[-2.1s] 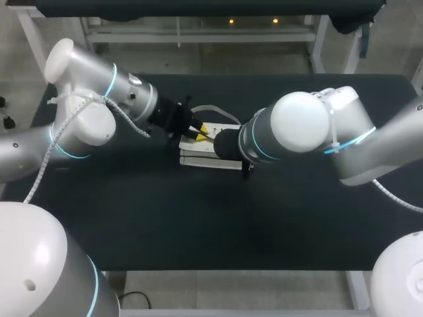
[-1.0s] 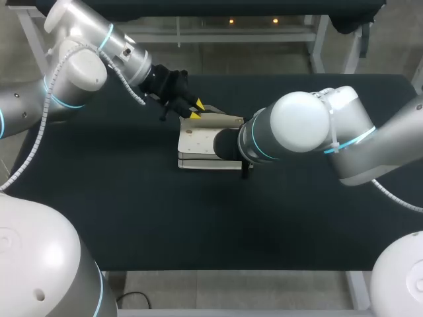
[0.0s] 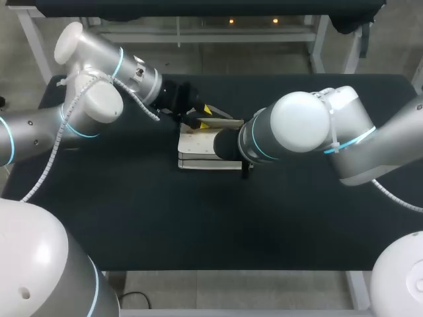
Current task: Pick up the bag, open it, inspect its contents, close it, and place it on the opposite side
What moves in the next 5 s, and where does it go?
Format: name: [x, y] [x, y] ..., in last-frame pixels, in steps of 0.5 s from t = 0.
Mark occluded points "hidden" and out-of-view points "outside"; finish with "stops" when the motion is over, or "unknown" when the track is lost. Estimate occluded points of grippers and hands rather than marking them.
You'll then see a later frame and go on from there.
white handbag: [213, 141] [213, 139] [210, 138] [209, 133] [208, 128] [208, 125] [206, 119] [205, 117] [206, 117] [208, 116] [208, 114]
robot's left gripper: [206, 119] [207, 117] [207, 115] [205, 105] [204, 96] [203, 94] [200, 85] [200, 80] [201, 80] [200, 81] [198, 77]
robot's right gripper: [237, 151] [237, 151] [236, 151] [239, 145] [240, 138] [237, 131] [231, 113] [231, 104] [230, 99] [229, 98] [226, 105]

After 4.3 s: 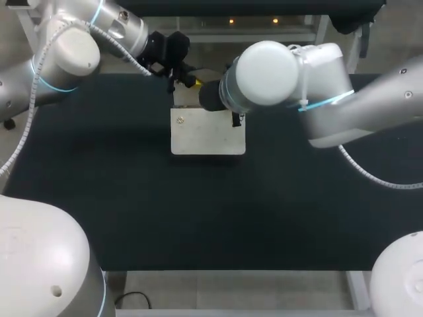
white handbag: [208, 117] [208, 115] [208, 113] stops
robot's right gripper: [228, 97] [228, 103] [225, 109] [228, 106] [227, 113] [228, 115] [227, 113] [227, 111] stops

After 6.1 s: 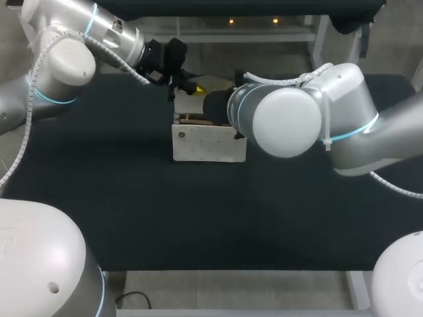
white handbag: [209, 124] [208, 120] [206, 122] [205, 125] [205, 130] [205, 134] [204, 135] [204, 136] stops
robot's left gripper: [201, 88] [202, 88] [202, 95] [201, 91] [203, 100] [201, 107] [201, 109] [201, 111] [201, 113] [202, 113] [201, 122]
robot's right gripper: [232, 99] [232, 117] [232, 120] [230, 126] [225, 147] [229, 152] stops

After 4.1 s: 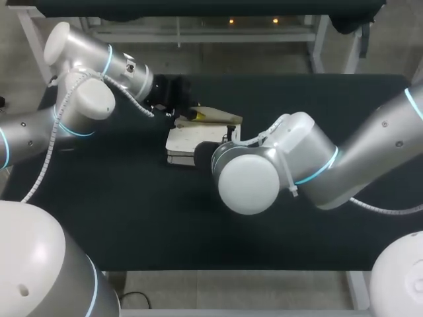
robot's left gripper: [201, 113] [202, 114] [200, 123] [197, 115] [197, 114] [195, 130] [195, 133] [194, 129] stops

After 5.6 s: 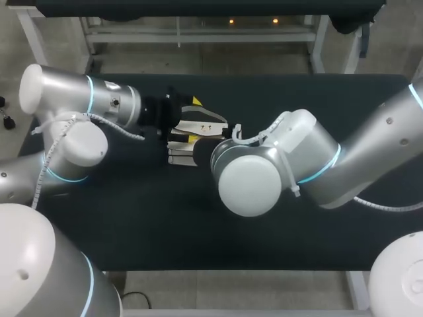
robot's left gripper: [195, 120] [184, 120] [173, 118] [175, 114] [174, 108] [169, 111] [167, 113] [163, 117] [162, 119] [162, 123] [168, 122]
robot's right gripper: [225, 146] [229, 137] [238, 123] [239, 120] [249, 106] [256, 110] [257, 108] [259, 114] [258, 115] [257, 116] [246, 124]

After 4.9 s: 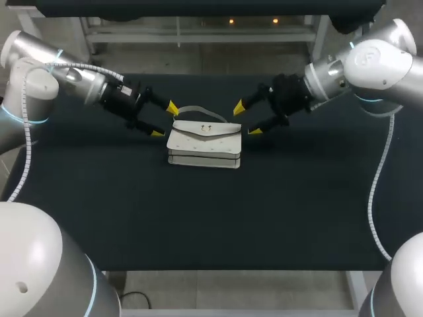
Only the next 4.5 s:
robot's left gripper: [167, 122] [170, 122] [175, 124] [176, 127] [177, 127] [177, 130] [176, 128] [171, 132] [172, 136] [172, 136]
robot's right gripper: [246, 122] [249, 130] [242, 133] [239, 134] [240, 133] [239, 136] [241, 134] [256, 129] [268, 127] [273, 125]

